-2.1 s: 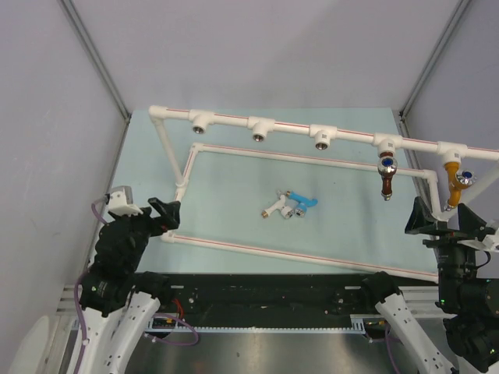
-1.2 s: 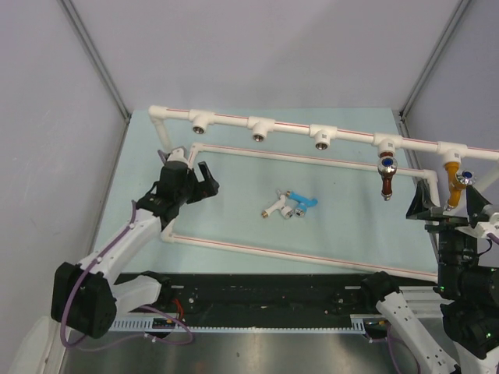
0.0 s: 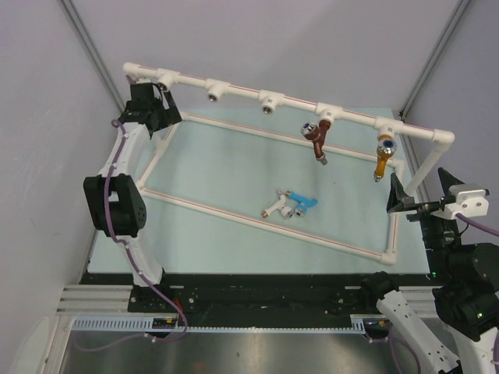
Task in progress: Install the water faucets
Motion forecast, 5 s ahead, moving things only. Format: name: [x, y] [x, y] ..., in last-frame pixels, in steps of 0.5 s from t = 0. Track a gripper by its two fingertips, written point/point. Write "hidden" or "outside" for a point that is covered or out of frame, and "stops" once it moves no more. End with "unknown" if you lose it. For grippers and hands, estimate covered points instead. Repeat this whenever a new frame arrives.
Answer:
white faucet with chrome knob: [279, 206] [279, 206] [279, 206] [280, 206] [284, 206] [280, 205] [255, 171] [239, 173] [223, 175] stops
blue faucet: [302, 203] [302, 203] [302, 203] [302, 202] [307, 201] [314, 203] stops
robot's left gripper: [152, 127]/[176, 118] [158, 141]/[183, 133] [229, 189]/[253, 196] [264, 197]/[280, 209] [277, 205]/[282, 211] [277, 211]/[278, 212] [256, 177]/[258, 177] [231, 174]/[231, 174] [223, 179]/[224, 178] stops
robot's right gripper: [393, 171]/[438, 166] [378, 168]/[419, 161] [369, 174]/[407, 167] [365, 176]/[403, 168] [365, 178]/[402, 169] [360, 181]/[398, 166] [341, 179]/[373, 155] [267, 211]/[283, 177] [223, 212]/[244, 184] [219, 194]/[236, 178] [219, 191]/[231, 180]

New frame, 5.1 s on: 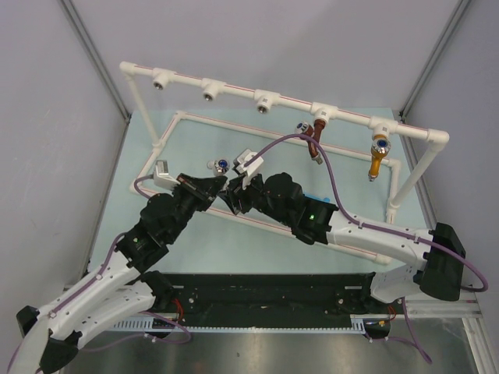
white faucet with chrome knob: [221, 173] [220, 174] [223, 173] [234, 168] [246, 188] [257, 209] [255, 214] [254, 217] [253, 215] [250, 204] [221, 181]
robot's left gripper: [224, 178]/[224, 177] [221, 180]/[221, 179] [224, 181]/[225, 180] [210, 181]/[223, 176] [212, 168]/[234, 193] [234, 188]/[244, 221] [250, 200]/[252, 230] [255, 205]/[254, 228] [257, 216]/[256, 225] [249, 205]/[250, 214] [213, 174]/[219, 178]
robot's right gripper: [219, 192]/[231, 181] [220, 195]/[231, 184] [219, 197]/[228, 189] [233, 187]/[240, 181] [259, 197]/[264, 189] [267, 226]/[268, 215] [268, 232]/[267, 221] [267, 234]/[266, 223] [265, 235]/[265, 224] [267, 233]/[268, 209] [271, 229]/[280, 209]

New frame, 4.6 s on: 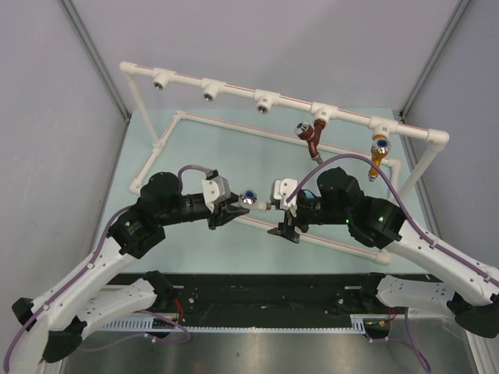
white pipe frame with mounted faucets: [274, 150] [274, 150] [274, 150] [274, 150] [274, 150] [274, 150] [269, 161] [262, 164] stops
white faucet with chrome knob: [249, 202] [214, 175] [199, 170] [190, 169] [186, 170] [189, 171] [192, 171] [179, 168] [176, 165] [186, 163] [192, 160]
robot's left gripper: [246, 200]/[248, 208] [208, 173]/[215, 176] [202, 173]/[209, 175] [190, 172]/[197, 174] [185, 175]/[192, 176] [188, 174]/[195, 176] [191, 174]/[198, 176] [183, 173]/[190, 175] [175, 168]/[182, 170] [188, 165]/[195, 167] [193, 162]/[200, 164]
robot's right gripper: [268, 230]/[272, 203] [273, 233]/[282, 214] [278, 246]/[286, 235] [265, 255]/[265, 255] [254, 249]/[263, 237] [272, 231]/[283, 218] [267, 240]/[269, 237] [240, 248]/[249, 232] [228, 227]/[235, 197] [282, 145]/[303, 119] [313, 123]/[334, 108]

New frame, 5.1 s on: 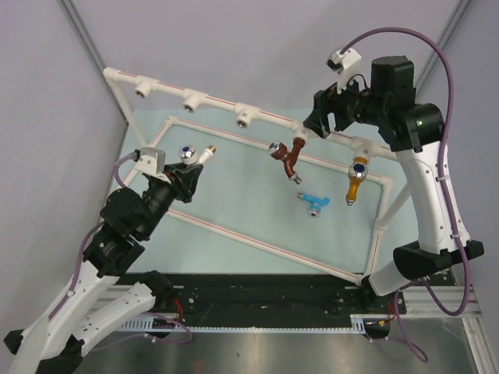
white pipe frame with mounted faucets: [259, 166] [259, 166] [259, 165] [264, 164] [274, 162] stops
white faucet with chrome knob: [193, 159] [193, 157] [189, 155] [184, 146] [180, 129] [186, 124] [192, 120] [190, 127] [190, 124] stops
robot's left gripper: [194, 161]/[201, 164] [193, 160]/[200, 162] [192, 159]/[199, 160] [178, 149]/[185, 149] [185, 134]/[191, 134] [187, 125]/[192, 124] [195, 121]/[199, 120] [193, 129]/[196, 126] [192, 124]/[195, 121] stops
robot's right gripper: [305, 122]/[325, 108] [272, 117]/[287, 102] [267, 127]/[274, 115] [276, 123]/[280, 117] [287, 120]/[291, 113] stops

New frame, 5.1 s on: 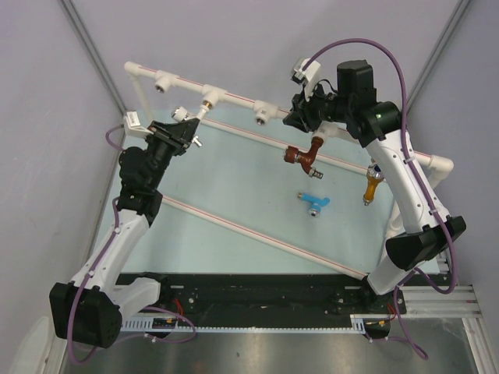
white faucet with chrome knob: [190, 122] [190, 120] [190, 118] [192, 117] [193, 115] [194, 113] [197, 111] [200, 109] [203, 109] [205, 110] [207, 111]
robot's left gripper: [193, 121]/[196, 119] [193, 119]/[196, 117] [194, 119]/[197, 116] [195, 119]/[199, 116] [197, 117]/[201, 115] [197, 117]/[202, 116] [198, 113]/[205, 114] [201, 113]/[208, 116] stops

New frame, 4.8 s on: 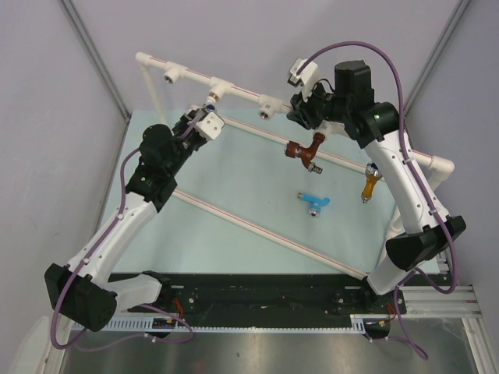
white pipe frame with mounted faucets: [279, 160] [279, 160] [279, 160] [278, 160] [277, 160] [277, 161] [274, 163] [270, 164] stops
white faucet with chrome knob: [207, 111] [209, 113] [210, 114] [210, 115] [209, 116] [207, 117] [203, 120] [188, 122] [188, 135] [206, 152] [223, 160]
robot's left gripper: [202, 112]/[208, 117] [205, 111]/[210, 117] [205, 111]/[208, 118] [205, 111]/[207, 117] [204, 109]/[205, 115] [201, 106]/[201, 118] [200, 107]/[203, 117] [186, 113]/[197, 121] [193, 131]/[203, 136] [220, 145]/[224, 150] [243, 159]/[243, 166]
robot's right gripper: [288, 116]/[293, 109] [288, 116]/[293, 109] [288, 116]/[292, 108] [287, 116]/[292, 108] [287, 115]/[291, 108] [286, 118]/[290, 110] [285, 118]/[290, 110] [279, 123]/[283, 115] [278, 123]/[283, 115] [281, 145]/[293, 116] [270, 179]/[270, 145]

